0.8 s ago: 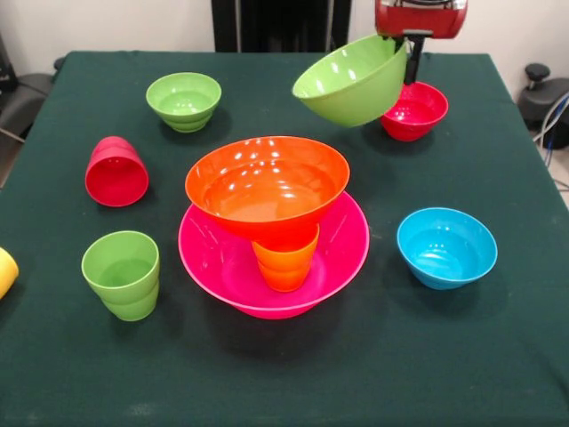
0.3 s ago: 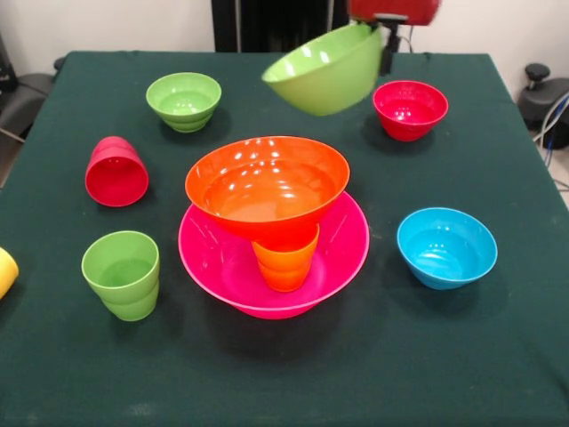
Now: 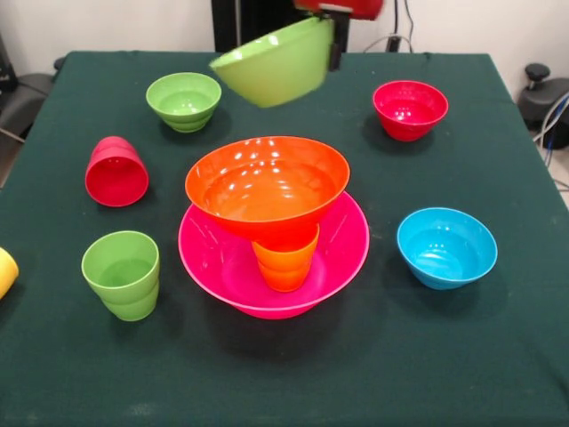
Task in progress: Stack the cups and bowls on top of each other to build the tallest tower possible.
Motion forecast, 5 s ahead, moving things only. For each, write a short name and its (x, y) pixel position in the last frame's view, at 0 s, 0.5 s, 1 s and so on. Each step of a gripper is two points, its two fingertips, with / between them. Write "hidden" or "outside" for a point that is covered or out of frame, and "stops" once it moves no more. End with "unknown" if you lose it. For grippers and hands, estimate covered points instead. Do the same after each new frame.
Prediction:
large green bowl: (275, 61) (260, 45) (257, 34) (254, 39) (252, 58) (266, 81) (274, 101) (266, 122) (244, 145) (243, 169) (274, 181)
red and black robot gripper: (321, 67)/(333, 70) (307, 52)/(320, 55) (305, 41)/(317, 44) (304, 47)/(315, 50) (306, 68)/(318, 72) (323, 90)/(334, 95) (332, 109)/(344, 115) (326, 131)/(337, 137) (307, 154)/(317, 162) (306, 179)/(315, 187) (336, 189)/(347, 197)

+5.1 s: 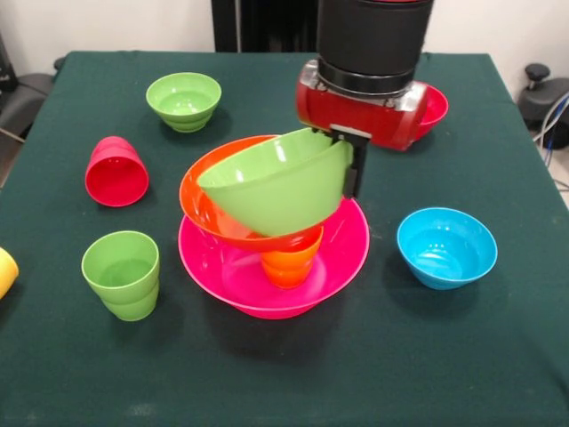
large green bowl: (277, 182) (311, 178) (317, 165) (318, 158) (316, 153) (307, 152) (291, 148) (292, 133) (289, 130) (282, 134) (278, 142)
large orange bowl: (260, 193) (277, 192) stops
red and black robot gripper: (340, 189)/(350, 197) (374, 185)/(385, 193) (385, 174)/(396, 181) (387, 167)/(397, 174) (385, 162)/(395, 169) (374, 161)/(385, 168) (356, 157)/(366, 164) (355, 141)/(365, 149) (352, 139)/(363, 146) (344, 143)/(355, 150) (340, 152)/(351, 159)

